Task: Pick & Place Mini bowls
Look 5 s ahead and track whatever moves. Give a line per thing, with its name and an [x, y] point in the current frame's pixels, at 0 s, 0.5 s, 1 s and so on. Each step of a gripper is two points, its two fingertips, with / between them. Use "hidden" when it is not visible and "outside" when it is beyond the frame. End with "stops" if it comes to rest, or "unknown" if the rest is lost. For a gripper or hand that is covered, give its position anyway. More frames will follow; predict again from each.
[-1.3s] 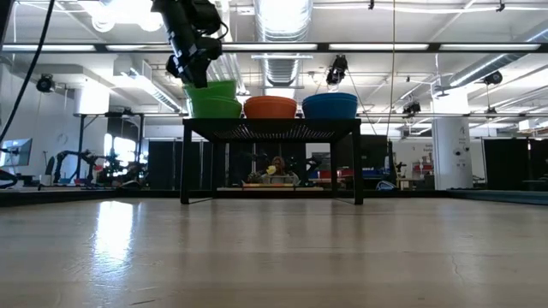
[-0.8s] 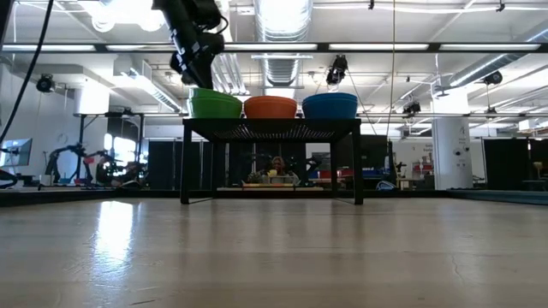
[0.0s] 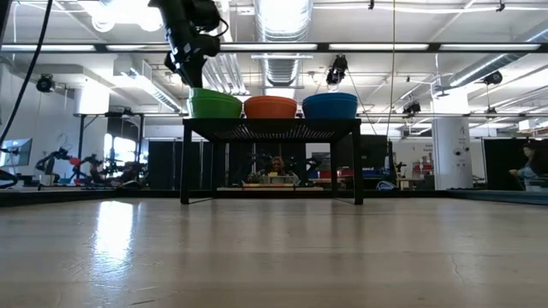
robot's left gripper: [201, 87]/[201, 87] [202, 90]/[202, 90] [201, 19]/[201, 19] outside outside outside outside outside outside outside outside

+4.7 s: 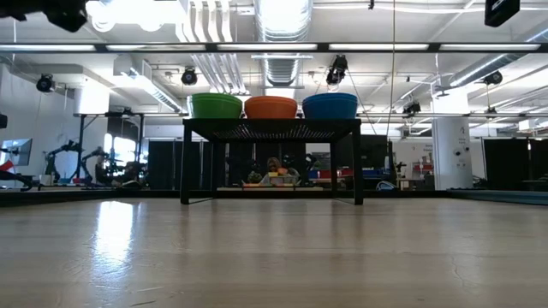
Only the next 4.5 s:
robot's left gripper: outside [131, 17]/[131, 17] [137, 47]/[137, 47] [139, 67]/[139, 67] [139, 74]/[139, 74] stops
robot's right gripper: outside outside [469, 27]/[469, 28] [468, 46]/[467, 46] stops

